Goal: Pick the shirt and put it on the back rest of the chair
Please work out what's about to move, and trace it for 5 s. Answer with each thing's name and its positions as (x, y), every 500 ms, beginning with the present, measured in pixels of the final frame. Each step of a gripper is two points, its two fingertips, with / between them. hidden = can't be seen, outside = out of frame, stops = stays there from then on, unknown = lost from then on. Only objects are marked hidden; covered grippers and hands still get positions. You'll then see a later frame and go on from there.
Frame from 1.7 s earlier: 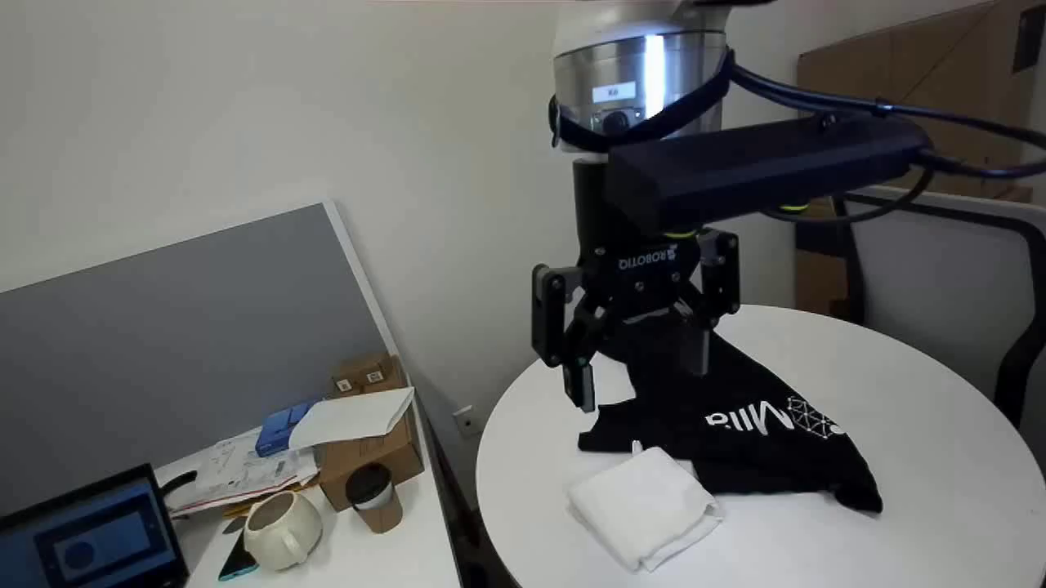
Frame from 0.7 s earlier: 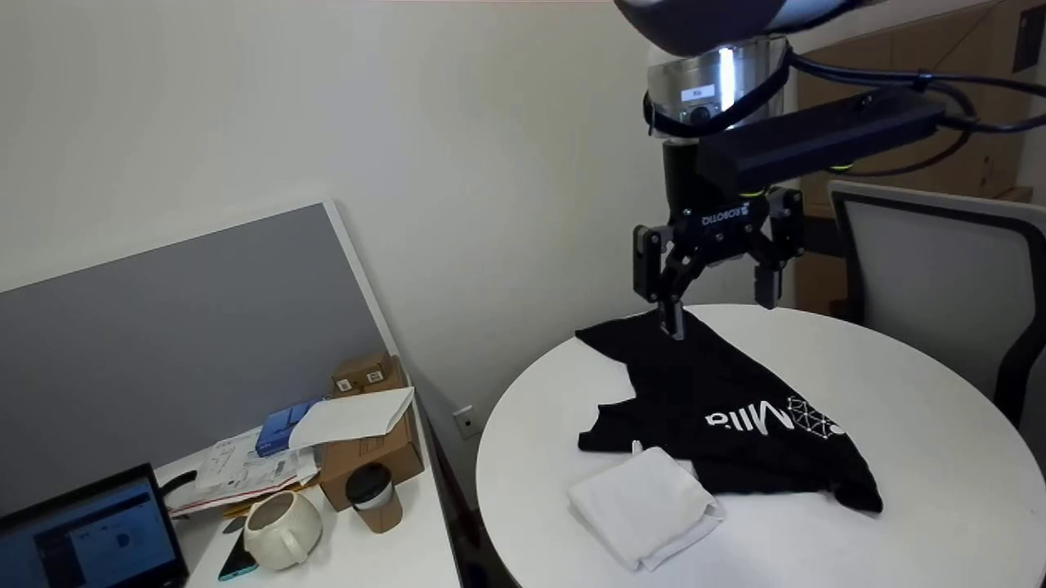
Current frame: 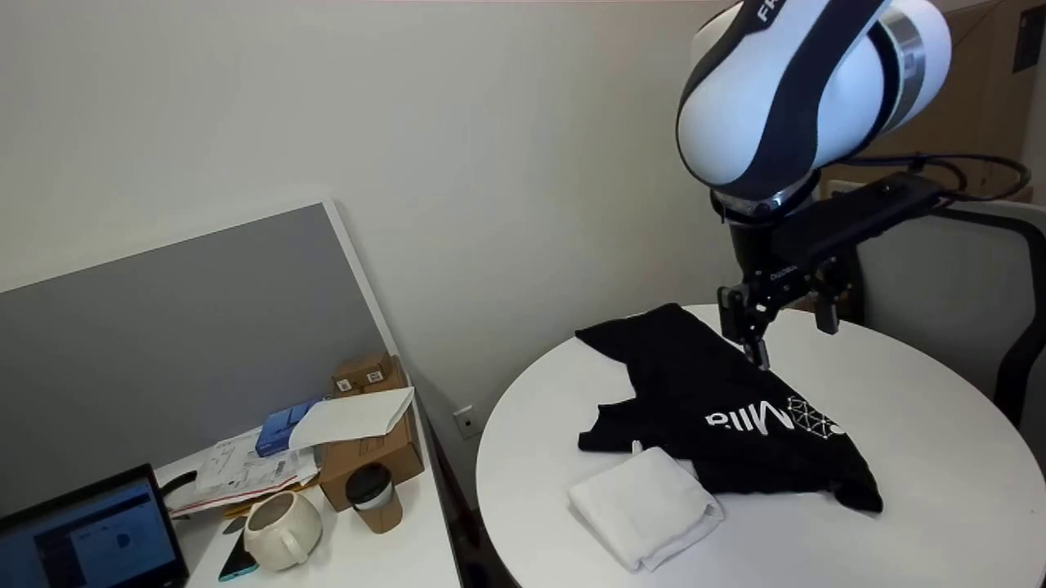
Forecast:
black t-shirt with white logo: (719, 412) (719, 412) (719, 412) (719, 412) (719, 412) (719, 412) (719, 411) (715, 410) (711, 401) (724, 367) (757, 310)
gripper: (825, 328)/(762, 362) (868, 359)/(826, 399) (872, 375)/(839, 417) (873, 407)/(843, 445) (877, 444)/(848, 482) (873, 460)/(841, 497) (838, 467)/(816, 491) (828, 482)/(825, 485) (813, 435)/(810, 437) (797, 314)/(794, 316) (785, 167)/(782, 168)

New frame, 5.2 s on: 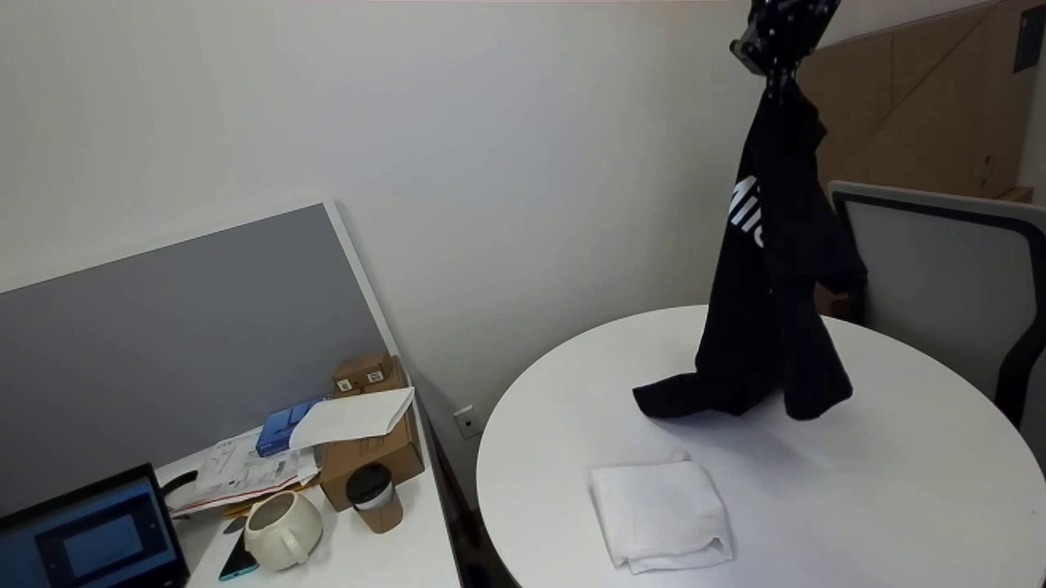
black t-shirt with white logo: (771, 281) (778, 243) (798, 222) (866, 194) (904, 194) (920, 204) (923, 227) (917, 242) (904, 266) stops
gripper: (782, 100)/(779, 102) (788, 42)/(785, 44) (816, 32)/(813, 34) outside outside (981, 8)/(978, 10) (1043, 32)/(1040, 34) outside outside/(1028, 105) outside/(988, 97) (952, 40)/(895, 69)

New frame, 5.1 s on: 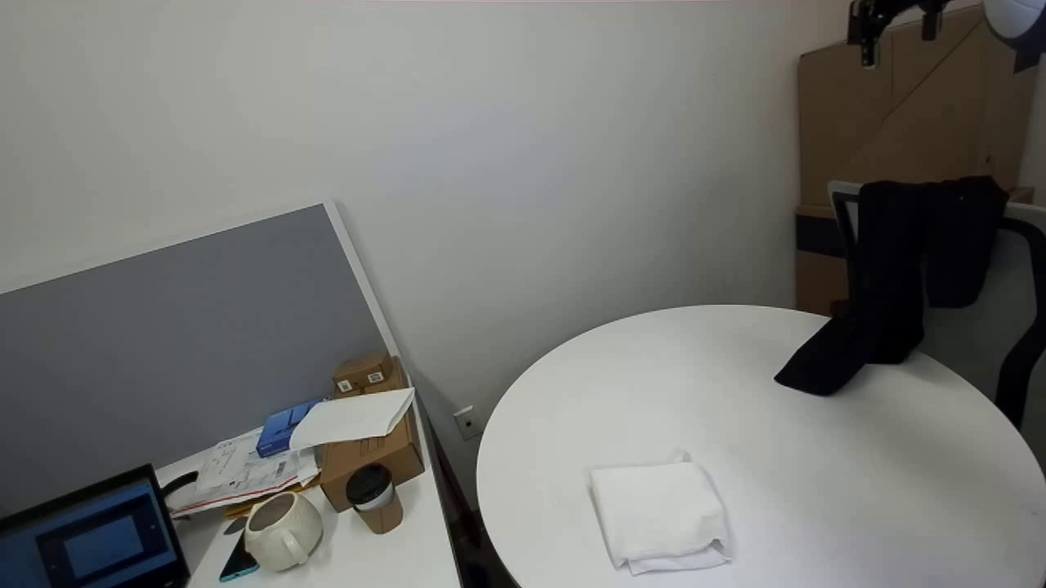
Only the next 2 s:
gripper: (933, 37)/(878, 66) (786, 65)/(747, 86) (725, 95)/(695, 110) (716, 124)/(689, 138) unknown

